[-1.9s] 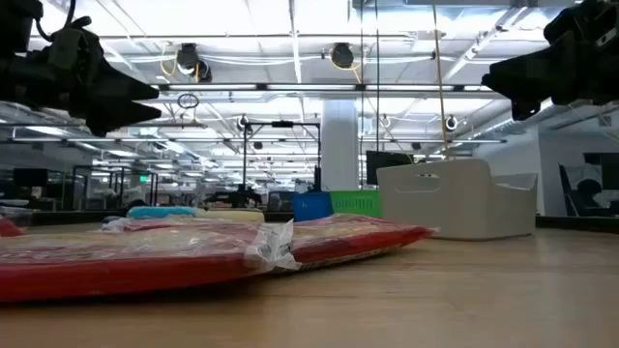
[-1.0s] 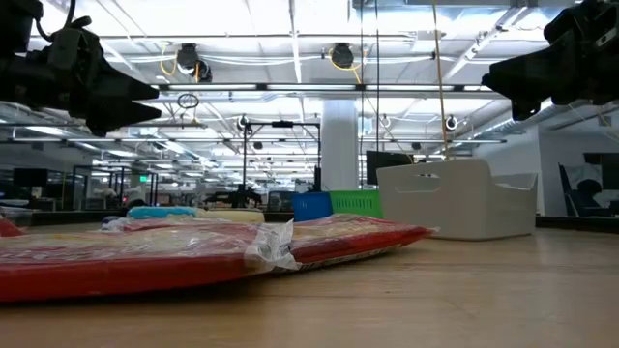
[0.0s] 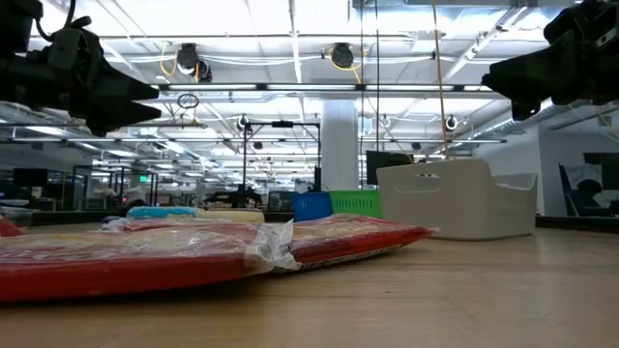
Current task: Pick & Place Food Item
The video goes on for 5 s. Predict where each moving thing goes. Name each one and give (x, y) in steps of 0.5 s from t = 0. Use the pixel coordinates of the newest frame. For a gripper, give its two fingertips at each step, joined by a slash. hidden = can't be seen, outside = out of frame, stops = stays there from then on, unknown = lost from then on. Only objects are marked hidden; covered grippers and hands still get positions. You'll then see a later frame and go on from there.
white frosted donut: (184, 216) (184, 216) (184, 216) (184, 216) (184, 216) (184, 216) (184, 216) (184, 216) (184, 216) (192, 206) (234, 159)
robot's left gripper: (161, 113)/(158, 95) (161, 113)/(158, 95) (161, 113)/(158, 95) (161, 113)/(158, 94) (162, 104)/(159, 82) (157, 100)/(163, 76) (150, 154)/(164, 138) (158, 194)/(176, 186) (162, 217)/(181, 211) (171, 224)/(182, 220) (224, 160)/(228, 156)

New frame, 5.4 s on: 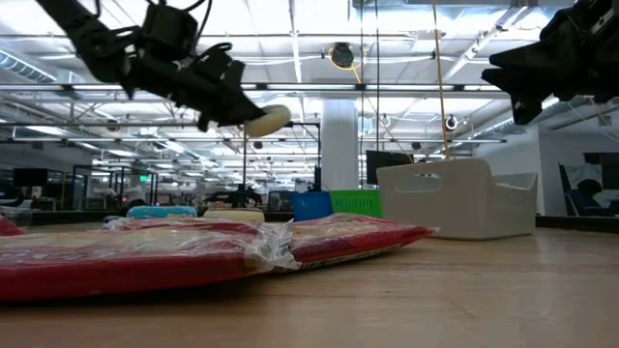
white frosted donut: (268, 121) (331, 144) (349, 159) (334, 163) (328, 159) (332, 149) (340, 138) (345, 129) (350, 121) (350, 115) (349, 126)
robot's left gripper: (266, 119)/(269, 116) (339, 136)/(343, 135) (339, 148)/(344, 148) (333, 160)/(337, 159) (320, 149)/(323, 147) (322, 149)/(325, 148) (337, 121)/(340, 121) (344, 109)/(347, 110) (343, 107)/(348, 110) (320, 76)/(334, 79) (282, 55)/(289, 41)
robot's right gripper: (491, 72)/(483, 83) (484, 79)/(478, 88) (484, 82)/(479, 92) (484, 85)/(479, 94) (484, 87)/(479, 96) (483, 87)/(478, 95) (441, 85)/(444, 93) (359, 90)/(367, 109) (354, 95)/(359, 109) (360, 107)/(361, 111) (352, 103)/(353, 104)

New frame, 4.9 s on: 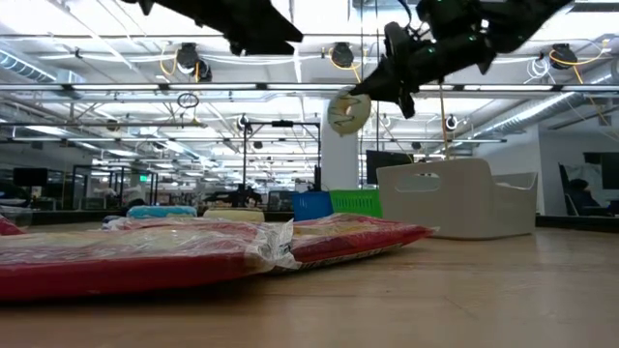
white frosted donut: (349, 111) (349, 166) (350, 182) (350, 195) hidden hidden hidden hidden hidden hidden hidden
robot's left gripper: (292, 52)/(299, 39) (258, 67)/(267, 50) (258, 72)/(267, 55) (258, 73)/(267, 56) (258, 73)/(267, 56) (258, 73)/(267, 56) (258, 73)/(267, 56) (258, 73)/(267, 56) (258, 74)/(267, 57) (257, 78)/(266, 61) (200, 164)/(215, 151)
robot's right gripper: (354, 95)/(355, 96) (350, 149)/(350, 150) (354, 176)/(355, 177) (357, 181)/(359, 183) (356, 181)/(359, 183) (359, 184)/(361, 184) (359, 184)/(368, 189) (361, 185)/(371, 190) (359, 177)/(369, 182) (362, 148)/(372, 154) (363, 129)/(369, 138)

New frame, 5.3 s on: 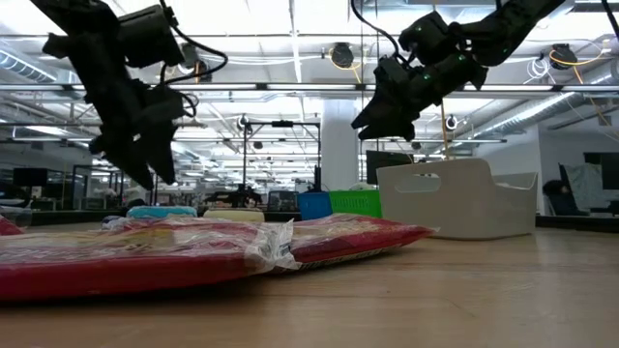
blue frosted donut: (161, 217) (161, 217) (161, 217) (204, 171) (255, 118) (273, 94) (273, 95) (273, 96) (273, 96) (274, 96) (293, 109)
robot's left gripper: (153, 188)/(173, 183) (137, 218)/(159, 218) (147, 222)/(159, 222) (182, 188)/(186, 187) (259, 115)/(261, 112) (270, 97)/(272, 94) (268, 98)/(271, 96) (268, 98)/(271, 96) (268, 98)/(271, 96) (270, 98)/(276, 91) (267, 89)/(279, 77)
robot's right gripper: (355, 124)/(360, 135) (356, 126)/(360, 136) (356, 126)/(360, 136) (342, 104)/(346, 117) (323, 96)/(330, 112) (305, 77)/(310, 98) (287, 75)/(294, 103) (282, 80)/(289, 101) (283, 83)/(286, 94) (284, 87)/(285, 92) (304, 96)/(305, 101)

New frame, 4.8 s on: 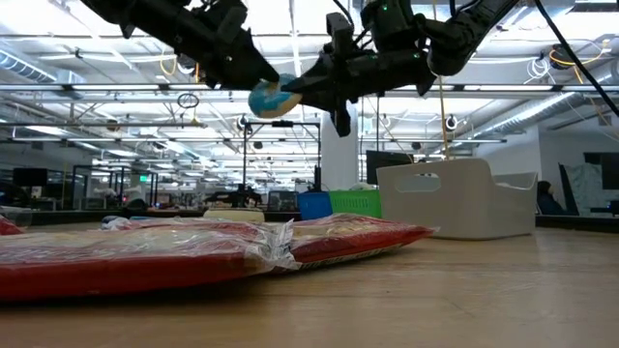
blue frosted donut: (275, 96) (311, 95) (341, 130) (345, 160) (348, 190) (348, 191) (350, 194) (352, 196) stops
robot's left gripper: (268, 88)/(278, 77) (267, 90)/(279, 78) (265, 95)/(277, 83) (263, 99)/(275, 87) stops
robot's right gripper: (290, 98)/(291, 103) (319, 82)/(320, 86) (345, 125)/(347, 127) (349, 170)/(351, 171) (355, 184)/(357, 185) (354, 184)/(359, 186) (356, 180)/(364, 182) (363, 182)/(371, 183) (367, 182)/(375, 181) stops

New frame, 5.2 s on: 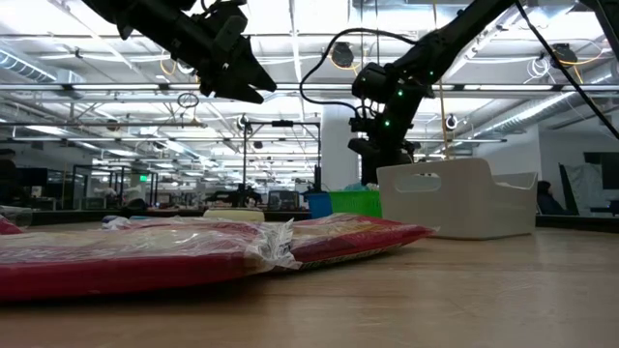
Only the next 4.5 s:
chocolate frosted donut: (234, 217) (234, 217) (234, 217) (234, 217) (251, 201) (286, 161) (301, 124) (312, 95) (311, 98) (315, 93)
robot's left gripper: (262, 101)/(275, 88) (252, 116)/(264, 105) (214, 178)/(233, 174) (212, 221)/(233, 224) (222, 222)/(233, 222) (291, 145)/(297, 141) (309, 97)/(314, 92) (301, 104)/(307, 100) (299, 104)/(305, 100) (304, 92)/(310, 89)
robot's right gripper: (368, 179)/(377, 177) (370, 143)/(378, 145) (369, 115)/(377, 120) (373, 114)/(379, 121) (368, 108)/(375, 116) (351, 73)/(356, 86) (325, 78)/(331, 93) (322, 72)/(329, 90) (324, 77)/(332, 93) (323, 82)/(330, 96)

